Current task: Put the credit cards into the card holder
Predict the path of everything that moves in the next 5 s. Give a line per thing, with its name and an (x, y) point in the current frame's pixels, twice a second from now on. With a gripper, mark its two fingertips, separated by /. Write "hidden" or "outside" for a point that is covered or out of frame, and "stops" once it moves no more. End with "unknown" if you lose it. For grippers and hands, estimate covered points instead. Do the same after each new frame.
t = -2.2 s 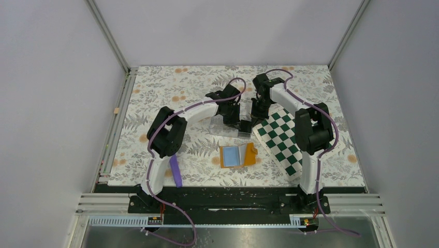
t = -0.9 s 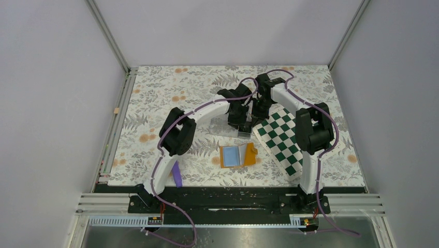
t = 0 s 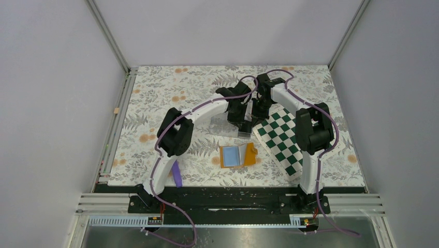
black credit card: (245, 126) (245, 126) (245, 125) (244, 120) (244, 114) (233, 124) (232, 129) (232, 131) (232, 132) (240, 143) (241, 145)
robot's left gripper: (240, 127)/(241, 127) (242, 126)/(243, 126) (245, 124)/(248, 125) (247, 130)/(248, 130) (242, 120)/(242, 120) (230, 127)/(230, 127) (230, 134)/(230, 134) (230, 134)/(230, 134) (227, 137)/(231, 134) (211, 155)/(220, 149) (210, 160)/(218, 157)
robot's right gripper: (252, 126)/(252, 126) (252, 126)/(252, 126) (252, 126)/(252, 126) (252, 126)/(252, 126) (249, 119)/(258, 121) (241, 128)/(249, 131) (234, 124)/(235, 127) (233, 125)/(234, 127) (233, 132)/(233, 132) (242, 143)/(242, 143) (242, 144)/(242, 144)

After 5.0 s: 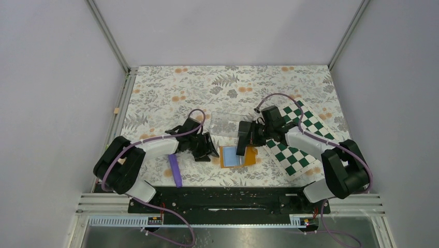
orange card holder with blue sleeves: (239, 156) (236, 156) (239, 156) (240, 156) (242, 158) (242, 160) (242, 161) (245, 162) (253, 165) (252, 166) (247, 170)
black credit card: (241, 145) (242, 150) (240, 152) (240, 156) (241, 157) (243, 159) (243, 161) (244, 162) (252, 163) (249, 165) (242, 166)
robot's left gripper: (211, 160)/(218, 156) (219, 158)/(221, 157) (221, 158)/(221, 158) (222, 160)/(222, 159) (223, 161)/(223, 161) (224, 162)/(224, 162) (225, 162)/(225, 162) (225, 162)/(225, 162) (227, 163)/(227, 163) (234, 163)/(234, 163) (232, 164)/(232, 164)
robot's right gripper: (242, 145)/(242, 145) (243, 149)/(243, 149) (241, 151)/(241, 151) (241, 155)/(241, 155) (242, 158)/(242, 158) (245, 159)/(245, 159) (243, 161)/(243, 161) (243, 162)/(246, 163) (245, 161)/(256, 164) (241, 163)/(253, 166) (231, 164)/(243, 169)

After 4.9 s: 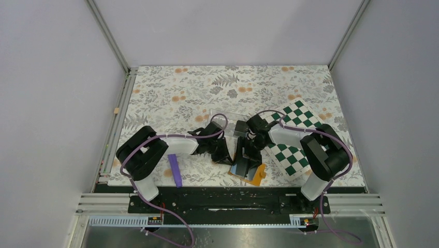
orange card holder with blue sleeves: (248, 171) (240, 163) (240, 162) (241, 163) (241, 163) (242, 164) (242, 163) (238, 163) (229, 162) stops
black credit card: (242, 167) (237, 161) (235, 161) (235, 161) (234, 162) (234, 162) (235, 162) (235, 161) hidden hidden hidden
robot's left gripper: (233, 164)/(233, 164) (221, 165)/(222, 165) (216, 167)/(222, 166) (222, 161)/(228, 160) (228, 160)/(232, 159) (229, 162)/(233, 161) (232, 161)/(233, 161) (225, 158)/(225, 158) (226, 157)/(229, 157) (232, 162)/(241, 161) (225, 156)/(235, 155)
robot's right gripper: (233, 164)/(245, 169) (231, 162)/(237, 163) (231, 160)/(245, 162) (236, 162)/(243, 162) (238, 163)/(240, 163) (239, 165)/(240, 165) (240, 166)/(241, 166) (238, 162)/(243, 162) (239, 165)/(243, 165) (241, 164)/(245, 164) (245, 157)/(249, 157)

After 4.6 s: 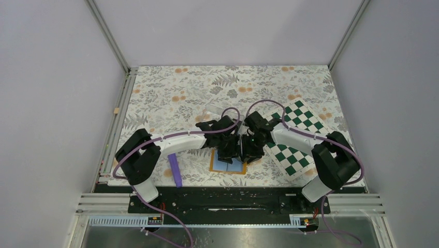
clear plastic box: (222, 120) (222, 120) (222, 120) (222, 120) (224, 125) (226, 131) stops
black credit card: (235, 125) (235, 125) (235, 125) (235, 125) (238, 129) (240, 134) stops
robot's left gripper: (233, 162)/(242, 161) (221, 152)/(232, 150) (223, 115)/(231, 112) (227, 125)/(231, 124) (231, 131)/(235, 130) (232, 131)/(235, 130) (233, 133)/(235, 133) (236, 134)/(237, 134) (232, 134)/(235, 134) (235, 135)/(236, 135) (236, 135)/(236, 135)
robot's right gripper: (242, 162)/(247, 162) (244, 151)/(249, 152) (239, 126)/(245, 129) (240, 129)/(244, 130) (244, 132)/(244, 132) (245, 137)/(247, 137) (244, 137)/(246, 137) (244, 138)/(246, 139) stops

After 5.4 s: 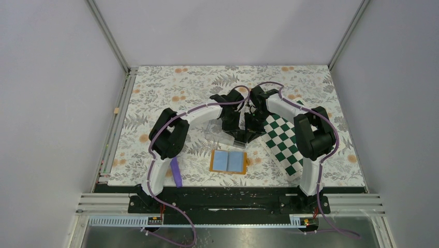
robot's left gripper: (236, 136)/(237, 136) (237, 135)/(240, 135) (236, 135)/(240, 135) (236, 138)/(237, 138) (237, 137)/(237, 137) (238, 136)/(238, 136) (240, 135)/(241, 135) (244, 136)/(246, 136) (235, 137)/(242, 137) (228, 134)/(236, 133) (229, 133)/(235, 132)
robot's right gripper: (245, 141)/(247, 142) (245, 142)/(247, 142) (245, 142)/(247, 142) (245, 142)/(248, 143) (246, 142)/(248, 143) (246, 142)/(248, 143) (246, 142)/(248, 143) (247, 141)/(249, 141) (247, 140)/(250, 141) (247, 133)/(252, 134) (244, 134)/(244, 134)

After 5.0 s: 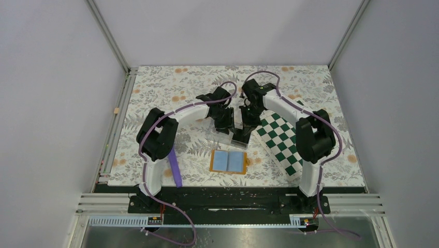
black credit card: (241, 136) (242, 136) (243, 137) (243, 137) (244, 137) (245, 137) (247, 137) (248, 137) (248, 136) (246, 127) (242, 114)
robot's left gripper: (229, 133)/(235, 132) (231, 135)/(235, 135) (237, 135)/(239, 134) (233, 137)/(236, 137) (236, 138)/(237, 138) (236, 136)/(238, 136) (242, 137)/(245, 136) (246, 136)/(249, 136) (248, 136)/(250, 135) (249, 138)/(250, 138) (240, 116)/(240, 116)
robot's right gripper: (244, 134)/(244, 134) (246, 139)/(246, 139) (246, 140)/(246, 140) (246, 141)/(246, 141) (247, 142)/(247, 142) (247, 141)/(247, 141) (249, 141)/(249, 141) (249, 138)/(249, 138) (254, 129)/(254, 129) (257, 124)/(260, 125) (250, 115)/(263, 118)

